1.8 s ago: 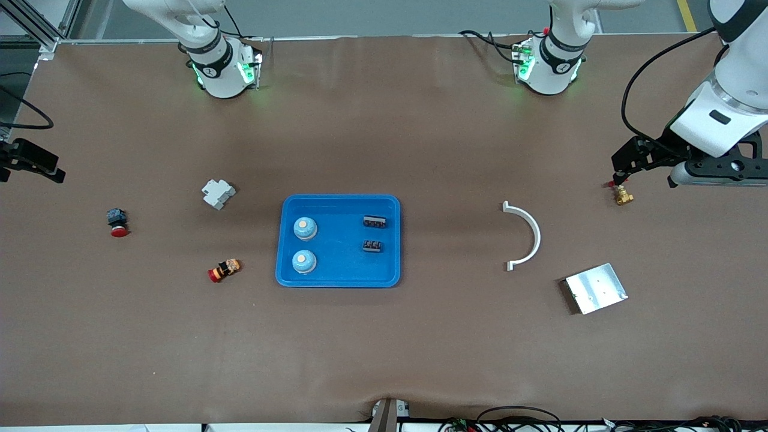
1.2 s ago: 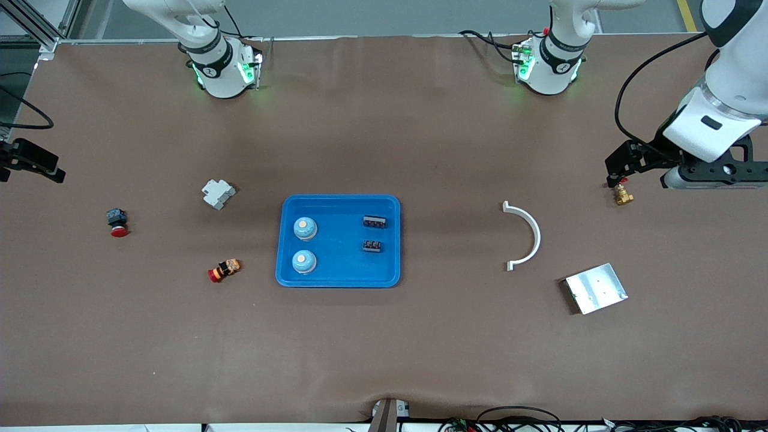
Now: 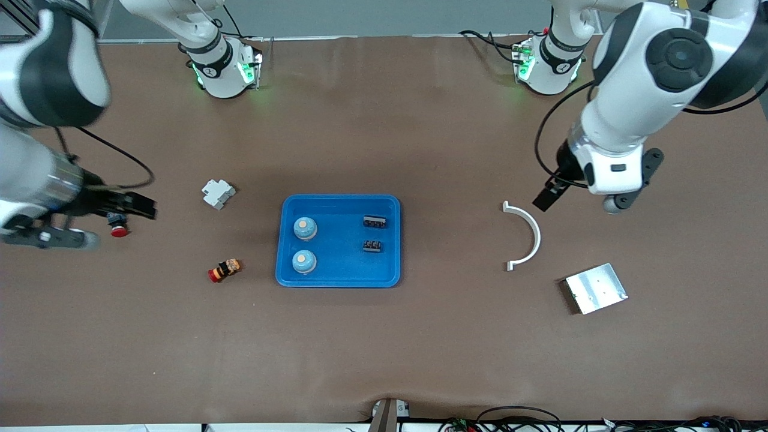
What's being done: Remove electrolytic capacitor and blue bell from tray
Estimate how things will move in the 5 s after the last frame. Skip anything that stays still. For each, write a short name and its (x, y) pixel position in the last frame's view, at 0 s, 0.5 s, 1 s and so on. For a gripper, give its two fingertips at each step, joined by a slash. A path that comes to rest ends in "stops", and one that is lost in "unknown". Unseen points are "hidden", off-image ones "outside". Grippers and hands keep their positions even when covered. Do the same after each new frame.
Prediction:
blue bell: (305, 228) (305, 228) (305, 228) (305, 228) hidden hidden hidden hidden (298, 233) (245, 231) (199, 227)
robot's left gripper: (539, 205)/(563, 174) (482, 207)/(496, 172) (460, 233)/(463, 196) (431, 243)/(430, 209) (424, 261)/(422, 227) (399, 264)/(400, 233) (380, 264)/(384, 234) (364, 267)/(370, 239) (365, 264)/(371, 237) (366, 264)/(372, 238) (366, 256)/(369, 246)
robot's right gripper: (109, 212)/(152, 215) (207, 238)/(242, 244) (266, 229)/(296, 243) (285, 224)/(311, 241) (290, 220)/(316, 237) (291, 220)/(317, 237) (293, 220)/(318, 237) (298, 221)/(318, 234) (297, 223)/(314, 235) (243, 226)/(264, 233) (161, 223)/(183, 222)

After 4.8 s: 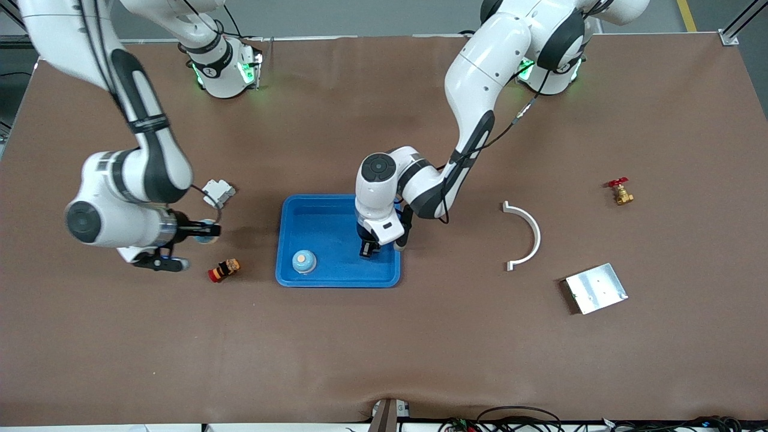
blue bell: (206, 230) (188, 223) (170, 216) (160, 212) hidden hidden (160, 212) (160, 212) (160, 212) (160, 212) hidden
blue bell: (304, 262) (304, 262) (304, 262) (304, 262) (304, 262) (304, 262) (304, 262) (304, 262) (304, 262) (302, 259) (256, 257)
robot's left gripper: (366, 258)/(370, 243) (368, 259)/(371, 249) (381, 261)/(388, 251) (401, 250)/(412, 244) (423, 242)/(435, 240) (440, 222)/(452, 222) (458, 217)/(470, 218) (467, 221)/(479, 222) (486, 229)/(497, 231) (490, 233)/(502, 235) (490, 238)/(503, 240)
robot's right gripper: (195, 227)/(216, 229) (135, 214)/(157, 211) (138, 212)/(161, 208) (125, 219)/(157, 213) (174, 231)/(206, 232) (258, 241)/(287, 254) (292, 254)/(318, 270) (292, 253)/(318, 269) (293, 252)/(319, 268) (295, 251)/(312, 262) (252, 250)/(272, 258)

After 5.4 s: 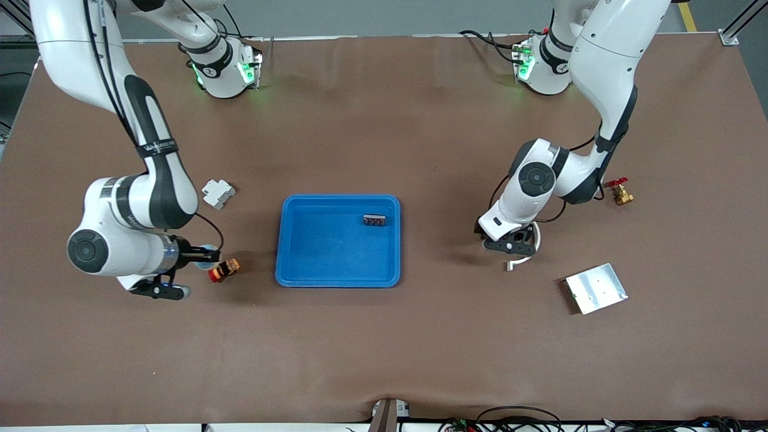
blue bell: (205, 256) (181, 254) stops
robot's left gripper: (483, 237)/(509, 241) (476, 239)/(507, 240) (462, 238)/(494, 230) (427, 235)/(449, 213) (392, 237)/(402, 209) (387, 239)/(389, 209) (384, 242)/(384, 214) (378, 242)/(378, 213) (374, 238)/(375, 209) (375, 238)/(375, 210) (371, 231)/(372, 215)
robot's right gripper: (195, 252)/(217, 255) (169, 252)/(191, 251) (173, 251)/(194, 250) (172, 252)/(203, 251) (139, 249)/(174, 248) (72, 210)/(115, 209) (41, 191)/(88, 190) (43, 184)/(88, 188) (35, 181)/(83, 185) (26, 174)/(75, 180) (20, 165)/(68, 171)

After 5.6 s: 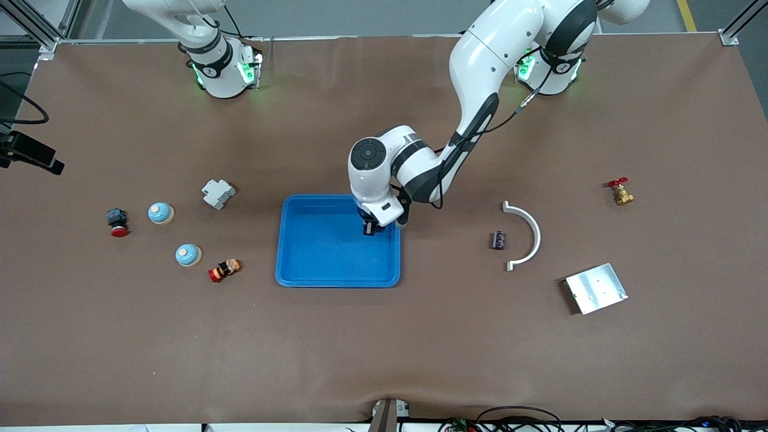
robot's left gripper: (371, 229)/(373, 220) (372, 230)/(377, 222) (389, 235)/(397, 228) (437, 236)/(447, 230) (490, 234)/(501, 231) (534, 228)/(545, 230) (535, 230)/(546, 232) (554, 231)/(565, 233) stops

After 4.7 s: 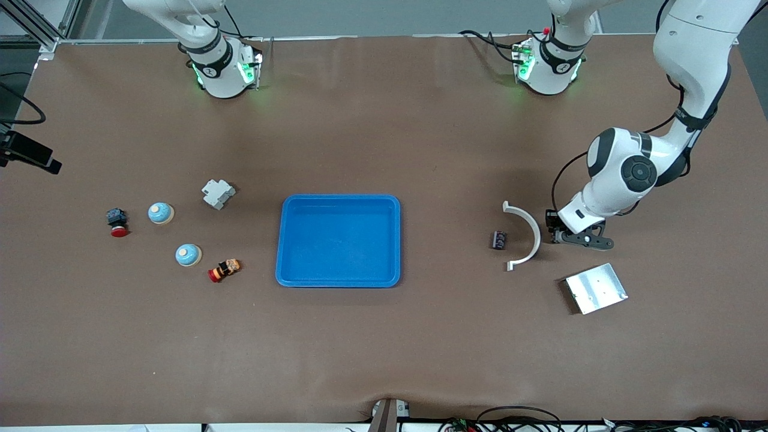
robot's left gripper: (551, 230)/(561, 231) (551, 230)/(561, 232) (546, 230)/(572, 235) (554, 236)/(586, 241) (565, 246)/(599, 250) (581, 246)/(618, 249) (589, 234)/(630, 235) (610, 205)/(654, 205) (633, 182)/(682, 181) (632, 166)/(684, 168) (633, 160)/(685, 163)

